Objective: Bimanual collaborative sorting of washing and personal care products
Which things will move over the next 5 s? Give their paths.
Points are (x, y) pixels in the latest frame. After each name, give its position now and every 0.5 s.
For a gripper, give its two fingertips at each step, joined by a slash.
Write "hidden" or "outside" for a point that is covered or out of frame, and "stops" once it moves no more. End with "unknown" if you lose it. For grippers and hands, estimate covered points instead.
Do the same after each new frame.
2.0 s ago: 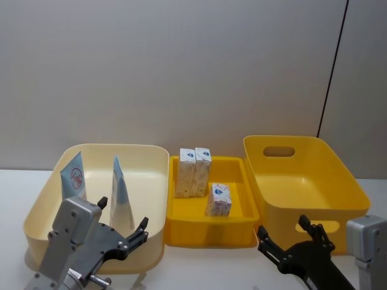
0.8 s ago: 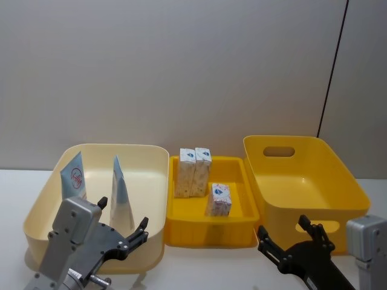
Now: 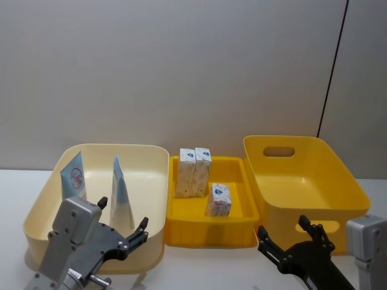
pink floral tissue pack: (218, 203) (218, 203) (218, 203) (218, 203) (218, 203) (218, 203) (218, 203) (217, 203) (216, 203) (226, 187) (244, 162)
robot's right gripper: (260, 228)/(301, 217) (253, 227)/(292, 216) (223, 232)/(261, 219) (214, 219)/(252, 207) (214, 206)/(252, 198) (205, 201)/(243, 195) (200, 201)/(236, 193) (202, 199)/(231, 193) (208, 198)/(224, 194) (207, 193)/(224, 190) (212, 163)/(229, 159)

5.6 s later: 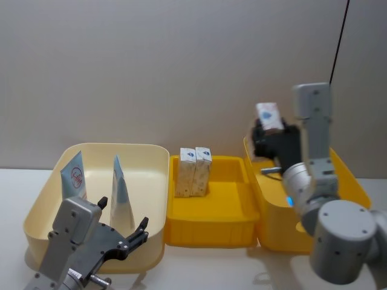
pink floral tissue pack: (266, 132) (321, 127) (322, 128) (305, 149) (288, 170) (274, 186) stops
robot's left gripper: (105, 198)/(144, 218) (105, 198)/(144, 218) (105, 198)/(144, 218) (105, 198)/(144, 218) (105, 198)/(144, 218) (105, 198)/(144, 218) (107, 190)/(145, 211) (107, 182)/(144, 201) (107, 177)/(143, 196) (106, 172)/(141, 191) (107, 170)/(140, 188)
robot's right gripper: (261, 121)/(280, 119) (318, 117)/(337, 115) (319, 117)/(338, 115) (317, 116)/(336, 114) (310, 115)/(341, 113) (305, 116)/(347, 113) stops

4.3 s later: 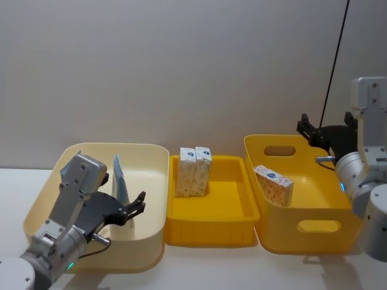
blue and white cleanser tube: (122, 199) (122, 199) (122, 199) (122, 199) (122, 199) (122, 195) (122, 174) (127, 139) (132, 98) (138, 88) (146, 89)
robot's left gripper: (107, 174)/(142, 193) (106, 171)/(141, 190) (111, 172)/(135, 185) (118, 176)/(127, 182) (119, 177)/(126, 181) (119, 177)/(126, 181) (122, 160)/(129, 165) (125, 116)/(134, 121) (126, 76)/(135, 81) (131, 67)/(141, 72) (139, 67)/(149, 72)
robot's right gripper: (305, 116)/(347, 113) (305, 116)/(347, 113) (305, 116)/(347, 113) (305, 116)/(347, 113) (305, 116)/(347, 113) (305, 116)/(347, 113) (305, 116)/(347, 113) (302, 115)/(345, 111) (282, 110)/(323, 100) (254, 117)/(293, 100) (243, 124)/(279, 104)

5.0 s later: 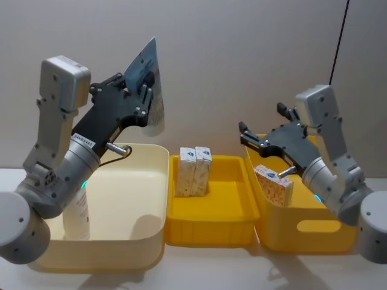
blue and white cleanser tube: (146, 89) (150, 88) (155, 90) (155, 93) (153, 96) (153, 99) (153, 102) stops
robot's left gripper: (139, 67)/(149, 72) (142, 68)/(151, 72) (148, 68)/(157, 73) (148, 72)/(158, 76) (146, 75)/(156, 79) (145, 78)/(154, 82) (145, 82)/(154, 87) stops
robot's right gripper: (243, 124)/(279, 104) (213, 138)/(246, 114) (173, 156)/(200, 126) (150, 162)/(175, 130) (153, 161)/(179, 129) (149, 156)/(175, 124) (147, 152)/(174, 120) (142, 149)/(169, 118) (140, 147)/(166, 117) (143, 142)/(161, 121) (143, 141)/(160, 121)

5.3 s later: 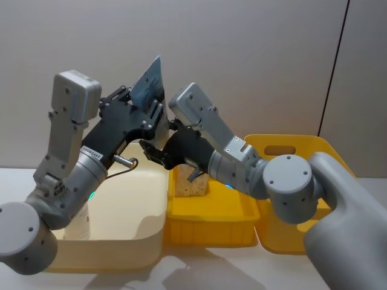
blue and white cleanser tube: (152, 105) (158, 102) (209, 95) (259, 88) (309, 82) (304, 117) (299, 152) (299, 184) (308, 200) (303, 204) (304, 204)
robot's left gripper: (143, 81)/(159, 88) (133, 76)/(169, 93) (129, 74)/(172, 95) stops
robot's right gripper: (143, 142)/(160, 122) (147, 138)/(165, 119) (186, 121)/(206, 104) (242, 109)/(265, 97) (288, 115)/(312, 105) (306, 128)/(329, 120) (300, 142)/(321, 134) (289, 149)/(319, 138) stops

